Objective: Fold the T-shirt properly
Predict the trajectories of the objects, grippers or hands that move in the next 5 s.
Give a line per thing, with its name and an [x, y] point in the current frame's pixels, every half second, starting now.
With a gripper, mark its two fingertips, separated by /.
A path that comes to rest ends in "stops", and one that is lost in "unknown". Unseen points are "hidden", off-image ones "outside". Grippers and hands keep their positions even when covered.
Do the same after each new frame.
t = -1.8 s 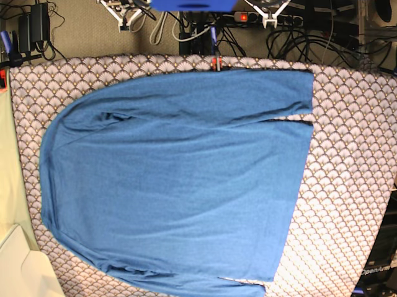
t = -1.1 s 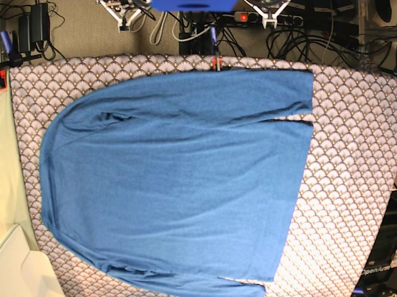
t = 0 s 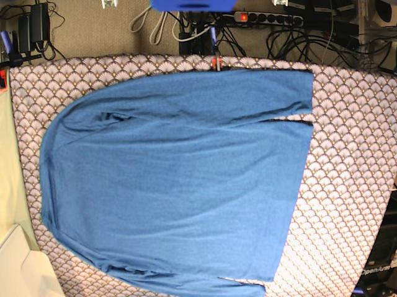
robot's left gripper: outside outside [286, 9]/[286, 9] [300, 29]/[278, 26] [302, 69]/[280, 67] [322, 72]/[301, 72] [326, 72]/[307, 75] [325, 78]/[307, 81] [314, 82]/[295, 85] [306, 82]/[305, 82] [305, 82]/[304, 82]
robot's right gripper: outside outside [93, 13]/[92, 13] [97, 34]/[82, 36] [107, 65]/[88, 68] [111, 73]/[93, 77] [111, 76]/[93, 79] [111, 75]/[93, 79] [111, 75]/[93, 79] [111, 76]/[93, 80] [110, 85]/[93, 88]

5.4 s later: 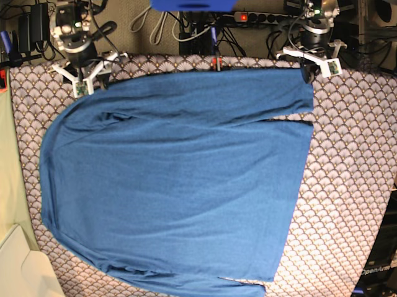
robot's left gripper: [305, 82]/[304, 82] [305, 82]/[304, 82] [305, 82]/[304, 82] [305, 82]/[304, 82] [306, 93]/[305, 93] [307, 93]/[306, 93] [308, 93]/[307, 94] [307, 93]/[307, 93] [307, 93]/[306, 93] [307, 93]/[306, 93] [309, 104]/[308, 104]
robot's right gripper: [107, 89]/[90, 92] [97, 93]/[81, 95] [98, 97]/[82, 99] [92, 101]/[89, 101] [88, 112]/[87, 112] [97, 102]/[86, 103] [97, 101]/[80, 101] [100, 98]/[83, 97] [103, 100]/[85, 100] [96, 100]/[94, 100] [90, 110]/[89, 110]

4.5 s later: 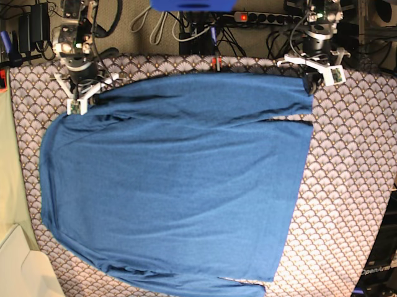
blue long-sleeved T-shirt: [175, 178] [174, 184] [172, 188] [171, 190] [171, 191] [171, 191] [172, 193] [172, 194] stops
robot's left gripper: [307, 93]/[306, 93] [309, 105]/[308, 106] [309, 134]/[308, 134] [309, 150]/[308, 150] [309, 152]/[308, 152] [309, 151]/[308, 151] [308, 151]/[307, 151] [308, 151]/[307, 151] [309, 156]/[308, 156] stops
robot's right gripper: [96, 100]/[95, 100] [90, 111]/[89, 111] [89, 127]/[88, 127] [87, 147]/[86, 147] [103, 135]/[92, 136] [117, 124]/[105, 126] [113, 125]/[112, 125] [106, 142]/[104, 142] [114, 149]/[112, 149] [114, 161]/[113, 161] [119, 162]/[118, 162]

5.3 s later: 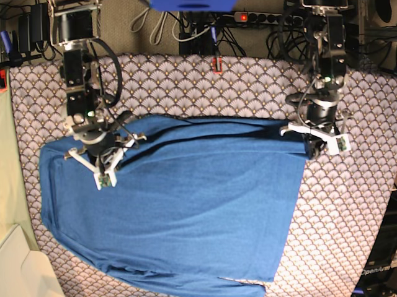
robot's left gripper: [309, 158]/[308, 158] [314, 151]/[297, 155] [315, 140]/[288, 145] [311, 131]/[286, 137] [300, 137]/[298, 137] [303, 150]/[302, 150] [314, 161]/[313, 161] [316, 154]/[315, 154] [312, 151]/[311, 152] stops
robot's right gripper: [118, 167]/[117, 168] [122, 166]/[114, 168] [119, 152]/[104, 156] [112, 156]/[97, 161] [82, 145]/[67, 147] [89, 131]/[75, 134] [98, 123]/[84, 126] [109, 127]/[91, 131] [108, 134]/[90, 138] [109, 138]/[94, 140] [87, 139]/[86, 139]

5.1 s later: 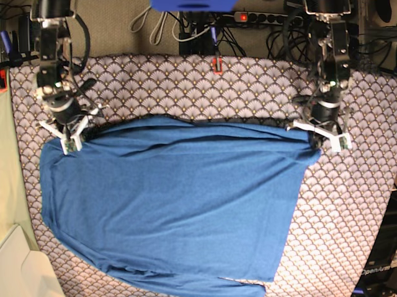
blue long-sleeved T-shirt: [173, 197] [174, 194] [173, 184] [172, 175] [171, 169] [171, 165] stops
robot's left gripper: [313, 148]/[312, 148] [314, 142]/[313, 142] [312, 119]/[311, 119] [315, 110]/[314, 110] [318, 99]/[317, 100] [315, 95]/[314, 95] [311, 95]/[310, 95] [317, 92]/[297, 95] [319, 98]/[297, 100] [331, 99]/[310, 103] [331, 99]/[310, 103]
robot's right gripper: [86, 139]/[85, 139] [78, 133]/[77, 134] [74, 110]/[74, 110] [68, 97]/[67, 98] [66, 87]/[65, 88] [76, 88]/[75, 88] [75, 84]/[74, 84] [79, 77]/[65, 83] [80, 90]/[65, 97] [113, 88]/[99, 98] [117, 88]/[104, 98]

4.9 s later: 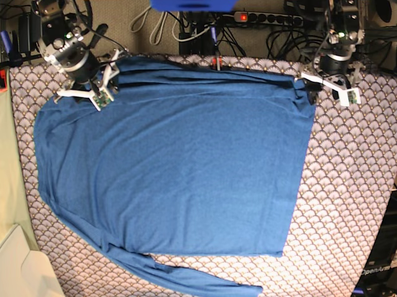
robot's left gripper: [331, 99]/[310, 103] [331, 103]/[311, 107] [331, 103]/[311, 107] [331, 103]/[311, 107] [331, 103]/[310, 107] [332, 103]/[311, 107] [345, 115]/[324, 120] [364, 103]/[346, 109] [359, 105]/[340, 110] [331, 95]/[311, 96] [328, 96]/[307, 96]
robot's right gripper: [117, 90]/[104, 100] [115, 83]/[102, 92] [115, 90]/[114, 90] [112, 106]/[112, 107] [108, 134]/[107, 134] [119, 126]/[118, 127] [111, 127]/[97, 138] [70, 112]/[55, 119] [54, 113]/[39, 118] [56, 103]/[42, 108] [61, 97]/[45, 102]

